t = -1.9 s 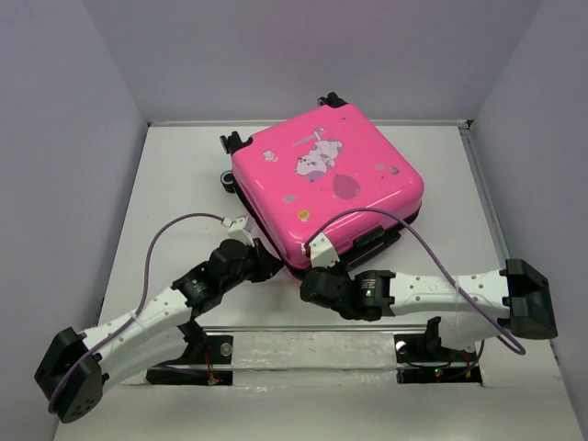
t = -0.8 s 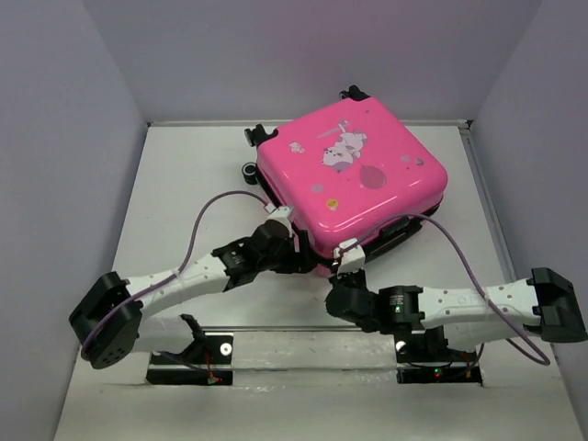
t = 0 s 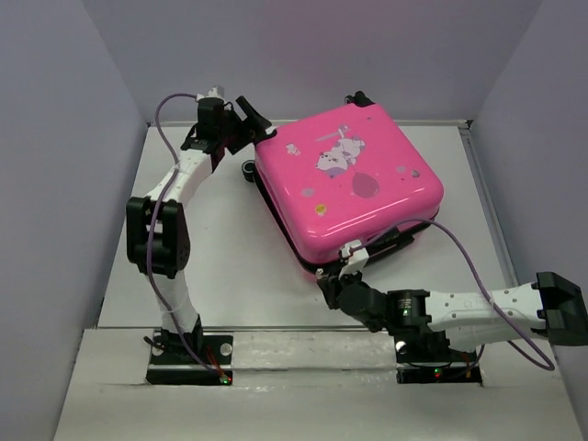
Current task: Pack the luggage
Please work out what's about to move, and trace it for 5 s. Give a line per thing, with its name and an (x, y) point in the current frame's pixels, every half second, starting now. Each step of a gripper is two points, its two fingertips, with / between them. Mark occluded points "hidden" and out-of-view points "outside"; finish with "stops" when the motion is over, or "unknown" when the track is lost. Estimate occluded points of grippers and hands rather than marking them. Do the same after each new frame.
pink hard-shell suitcase: (345, 186) (347, 187) (320, 194) (303, 199) (311, 194) (319, 190) (322, 186) (323, 181) (323, 180) (317, 178) (285, 166)
robot's left gripper: (251, 139)/(270, 124) (264, 131)/(271, 120) (224, 132)/(233, 121) (191, 201)/(197, 187) (207, 175)/(212, 162) (230, 217)/(234, 205) (209, 195)/(224, 175) (223, 225)/(228, 223) (305, 272)/(305, 272) (327, 269)/(327, 269) (315, 249)/(315, 249)
robot's right gripper: (316, 281)/(318, 280) (316, 284)/(318, 283) (327, 273)/(329, 272) (351, 274)/(353, 273) (374, 245)/(375, 244) (392, 255)/(392, 256) (364, 250)/(366, 250) (339, 232)/(341, 231) (393, 208)/(426, 216) (377, 192)/(401, 201) (341, 183)/(358, 188)

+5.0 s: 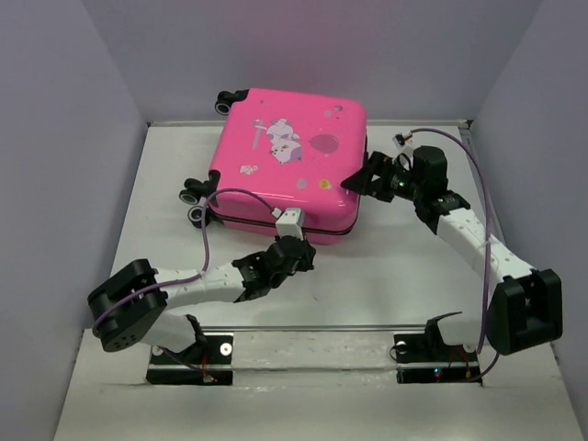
pink hard-shell suitcase: (285, 166) (281, 165) (281, 165) (281, 165) (277, 164) (280, 160) (279, 157) (279, 157) (279, 157) (300, 161) (343, 176)
robot's left gripper: (314, 249)/(314, 249) (304, 236)/(304, 236) (296, 228)/(296, 228) (295, 227)/(295, 227) (292, 224)/(292, 224) (296, 221)/(296, 221) (222, 167)/(252, 160) (174, 187)/(191, 165) (184, 175)/(193, 156) (196, 172)/(204, 157) (249, 210)/(259, 200)
robot's right gripper: (341, 183)/(358, 188) (361, 219)/(362, 219) (344, 238)/(350, 234) (333, 235)/(339, 229) (328, 231)/(328, 231) (305, 238)/(306, 238) (286, 236)/(286, 236) (286, 237)/(286, 237) (286, 239)/(287, 239) (291, 242)/(291, 242) (264, 245)/(264, 244)

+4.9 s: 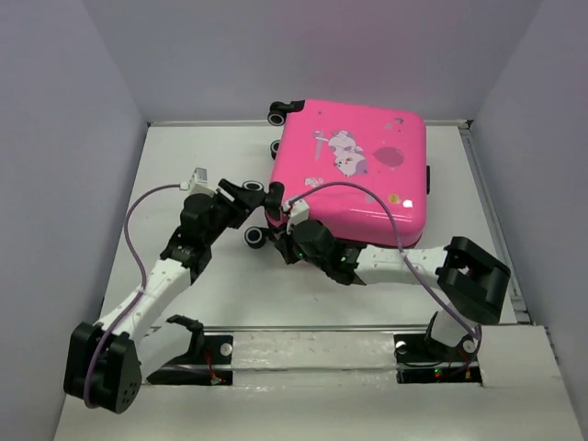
pink hard-shell suitcase: (345, 175) (334, 180) (329, 182) (327, 180) (316, 167) (305, 166) (300, 174) (300, 174) (300, 174) (301, 173) (307, 169)
robot's left gripper: (255, 204)/(264, 194) (256, 223)/(256, 223) (237, 203)/(245, 201) (242, 171)/(260, 167) (250, 187)/(263, 184) (330, 231)/(342, 232) (326, 227)/(347, 231) (319, 252)/(341, 258) (329, 254)/(351, 260) (341, 255)/(347, 257) (360, 243)/(365, 244)
robot's right gripper: (273, 244)/(274, 243) (250, 278)/(267, 261) (346, 190)/(377, 190) (375, 182)/(404, 192) (357, 140)/(384, 148) (310, 101)/(330, 104) (361, 160)/(362, 160) (364, 248)/(370, 246) (350, 241)/(357, 237) (352, 238)/(352, 238) (350, 247)/(351, 247)

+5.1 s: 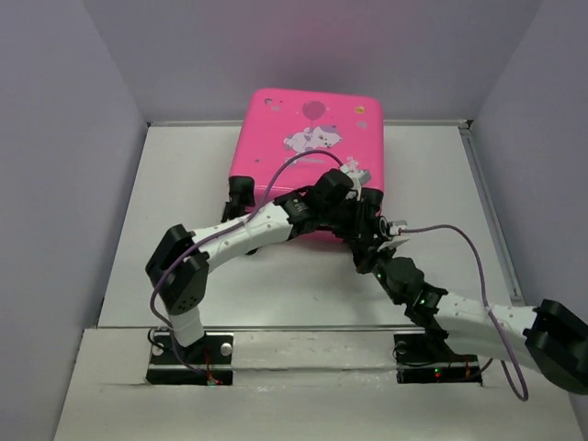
pink hard-shell suitcase: (309, 167) (311, 168) (310, 172) (311, 175) (334, 173) (347, 173) (352, 180) (354, 182) (346, 179) stops
robot's left gripper: (369, 237)/(374, 237) (367, 212)/(395, 221) (205, 199)/(237, 193) (235, 219)/(259, 217) (257, 223)/(272, 221) (289, 211)/(304, 207) (296, 225)/(308, 220) (295, 227)/(313, 222) (284, 219)/(301, 211) (276, 216)/(293, 207) (249, 227)/(258, 225)
robot's right gripper: (348, 244)/(348, 244) (319, 239)/(319, 239) (321, 245)/(322, 245) (325, 250)/(326, 250) (303, 248)/(303, 248) (263, 231)/(264, 231) (274, 262)/(297, 254) (280, 251)/(308, 241) (275, 231)/(303, 222) (278, 222)/(294, 218) (282, 221)/(301, 217)

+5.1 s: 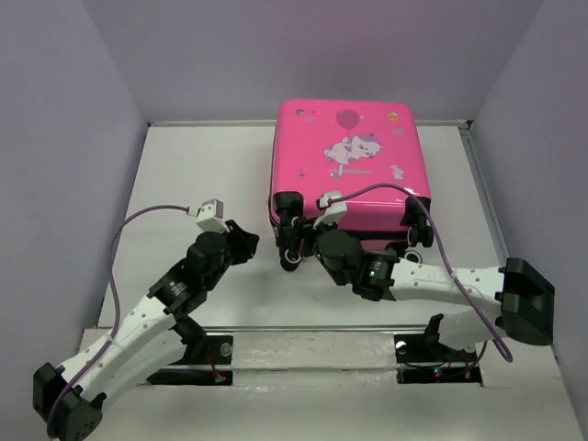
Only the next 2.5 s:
pink hard-shell suitcase: (349, 176) (352, 177) (356, 175) (356, 175) (342, 178) (328, 182)
robot's left gripper: (251, 237)/(257, 236) (272, 235)/(283, 236) (285, 230)/(285, 230) (274, 212)/(274, 212) (215, 199)/(242, 186) (186, 210)/(214, 206)
robot's right gripper: (287, 223)/(305, 218) (292, 225)/(311, 221) (297, 224)/(316, 220) (303, 233)/(321, 227) (278, 230)/(296, 223) (247, 248)/(275, 224)

